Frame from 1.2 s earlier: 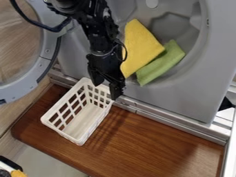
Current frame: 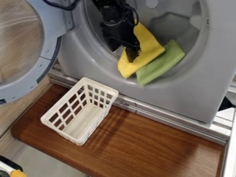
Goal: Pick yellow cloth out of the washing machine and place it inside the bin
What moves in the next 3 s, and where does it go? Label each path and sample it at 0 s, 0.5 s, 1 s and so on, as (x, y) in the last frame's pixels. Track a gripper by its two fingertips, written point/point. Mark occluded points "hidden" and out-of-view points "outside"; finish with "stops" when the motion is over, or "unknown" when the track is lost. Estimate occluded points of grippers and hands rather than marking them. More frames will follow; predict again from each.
yellow cloth: (138, 48) (129, 46) (124, 47) (104, 70) (83, 97) (78, 107) (75, 110)
black robot gripper: (113, 51)/(131, 62) (114, 53)/(121, 58) (111, 56)/(115, 59) (89, 76)/(93, 79) (68, 102)/(72, 105) (62, 113)/(69, 117) (57, 112)/(69, 118)

